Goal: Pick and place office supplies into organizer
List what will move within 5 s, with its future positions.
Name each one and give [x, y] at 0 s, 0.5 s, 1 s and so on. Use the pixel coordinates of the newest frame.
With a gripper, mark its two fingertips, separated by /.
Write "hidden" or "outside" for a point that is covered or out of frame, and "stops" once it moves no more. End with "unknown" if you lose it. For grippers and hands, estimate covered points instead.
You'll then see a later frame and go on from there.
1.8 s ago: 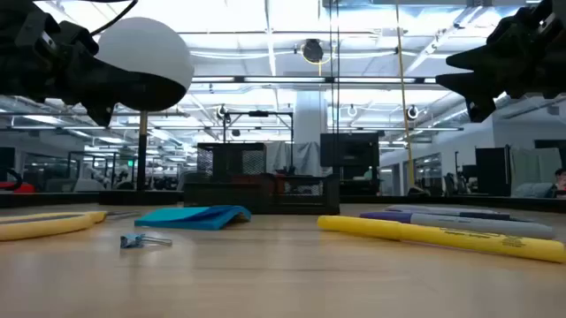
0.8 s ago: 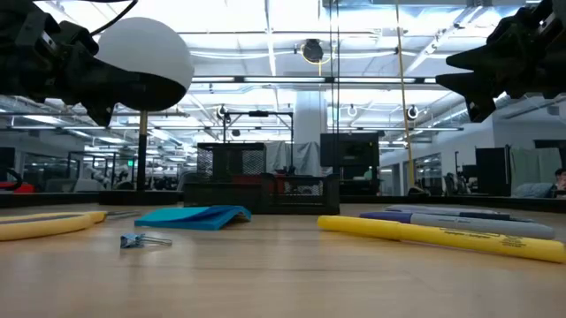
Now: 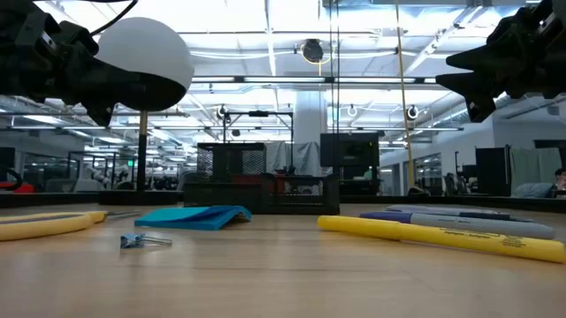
robot's left gripper: [143, 89]/[137, 79] [143, 89]/[137, 79] [143, 89]/[137, 79] [143, 89]/[137, 79] [143, 89]/[137, 79] [144, 76]/[138, 64] [136, 13]/outside outside outside outside outside
robot's right gripper: [447, 79]/[438, 94] [447, 79]/[438, 94] [447, 79]/[438, 94] [447, 78]/[438, 93] [447, 77]/[438, 93] [446, 75]/[438, 93] [459, 4]/[445, 25] outside outside outside outside

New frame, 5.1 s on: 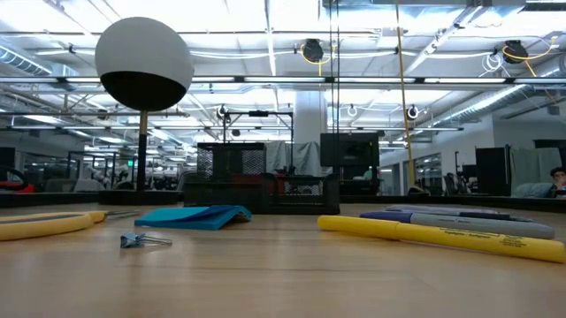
robot's right gripper: outside outside [384, 11]/[391, 19] [387, 18]/[392, 27] [360, 31]/[365, 41] [377, 82]/[384, 87] [373, 115]/[383, 118] [402, 155]/[412, 154] [414, 180]/[424, 178] [415, 198]/[426, 197] [415, 215]/[425, 212]

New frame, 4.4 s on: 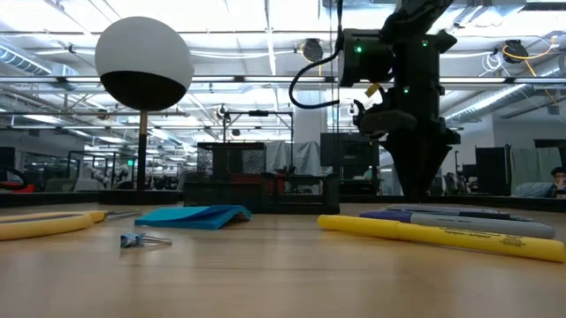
light gray pen: [440, 210] [440, 211] [439, 211] [439, 211] [435, 199] [430, 182] [408, 155] [363, 124] [329, 101] [309, 67] [292, 31]
robot's right gripper: [413, 193]/[424, 192] [416, 214]/[426, 212] [417, 215]/[425, 212] [420, 214]/[421, 214] [420, 212]/[421, 212] [411, 192]/[412, 192] [390, 148]/[391, 149] [346, 114]/[347, 115] [316, 89]/[317, 90] [294, 54]/[295, 55] [283, 22]/[283, 24]

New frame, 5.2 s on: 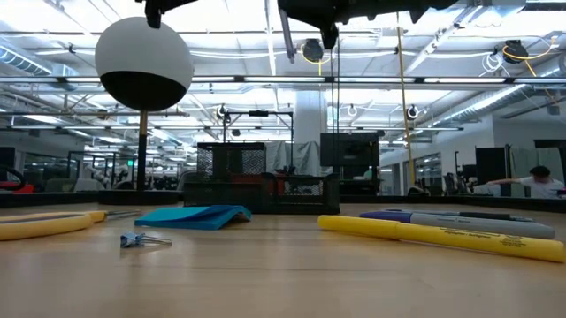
light gray pen: [285, 16] [283, 10] [281, 4] [280, 0] [280, 0] [280, 0] hidden hidden hidden hidden hidden
robot's left gripper: outside [226, 9]/outside [253, 11]/outside [268, 9]/outside [278, 5]/outside [299, 20]/outside [310, 20]/[313, 1] [312, 11]/[312, 8] [312, 15]/[312, 12] outside outside
robot's right gripper: [280, 6]/[280, 8] outside outside outside outside outside outside outside outside outside [313, 0]/outside

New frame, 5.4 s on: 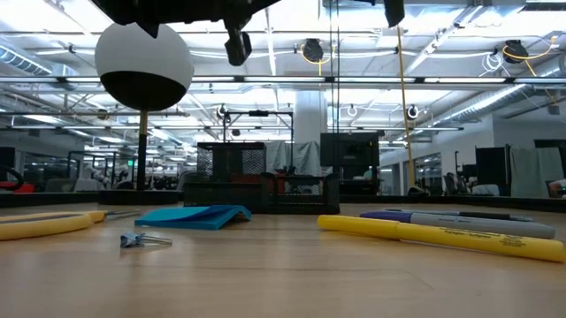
robot's left gripper: outside outside outside outside outside outside outside outside [290, 4]/outside [281, 12]/outside [251, 4]/outside
robot's right gripper: outside outside outside outside outside [262, 0]/outside outside outside [261, 1]/outside [266, 7]/[265, 2] [272, 13]/[273, 9]

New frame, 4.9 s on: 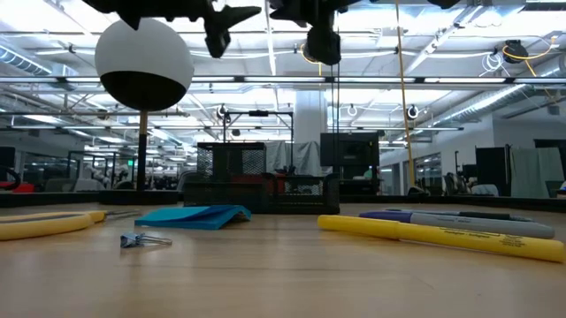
light gray pen: hidden hidden hidden [276, 71] [266, 102] [259, 133] [257, 164] stops
robot's left gripper: [258, 8]/outside outside [206, 17]/outside stops
robot's right gripper: [273, 13]/[273, 9] [263, 32]/[264, 30] [265, 52]/[267, 52] [263, 71]/[264, 72] [246, 104]/[247, 105] [249, 118]/[251, 119] [248, 119]/[252, 122] [249, 107]/[253, 110] [255, 66]/[258, 68] [280, 20]/[282, 23] [304, 15]/[306, 17]

